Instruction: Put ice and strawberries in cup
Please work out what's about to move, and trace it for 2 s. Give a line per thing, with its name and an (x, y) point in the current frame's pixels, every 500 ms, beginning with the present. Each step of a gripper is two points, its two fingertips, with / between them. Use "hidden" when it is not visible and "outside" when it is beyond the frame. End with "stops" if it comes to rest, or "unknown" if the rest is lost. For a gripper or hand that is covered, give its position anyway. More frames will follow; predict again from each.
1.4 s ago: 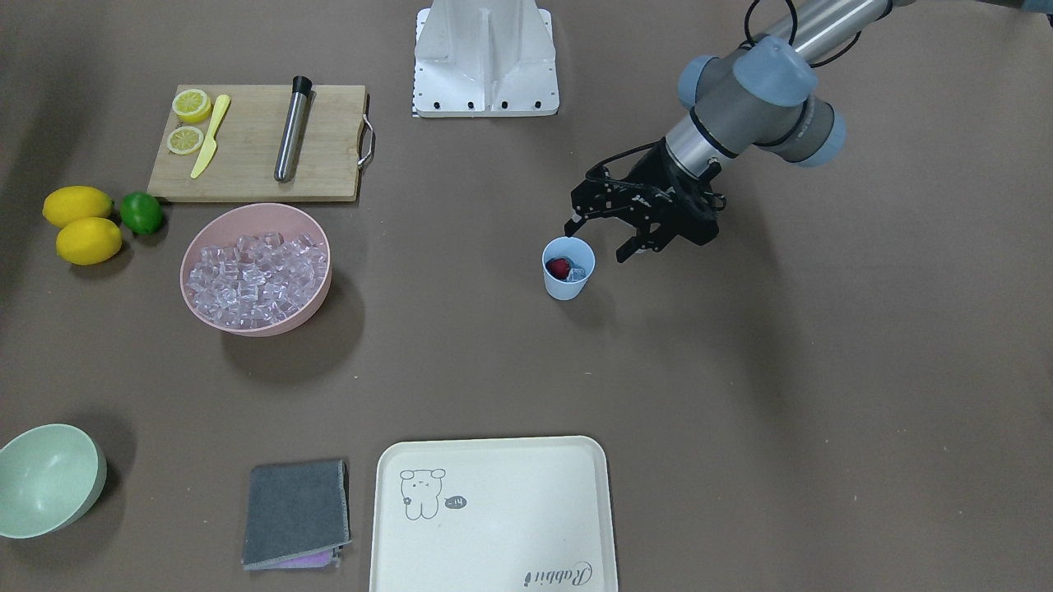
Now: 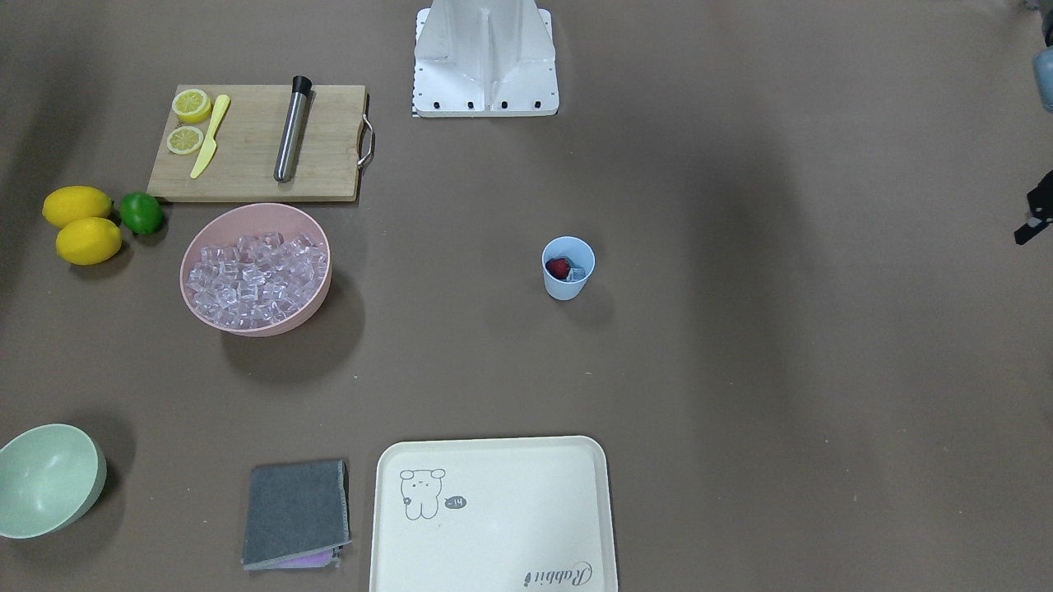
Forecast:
robot's left gripper: outside/(1020, 237) outside outside stops

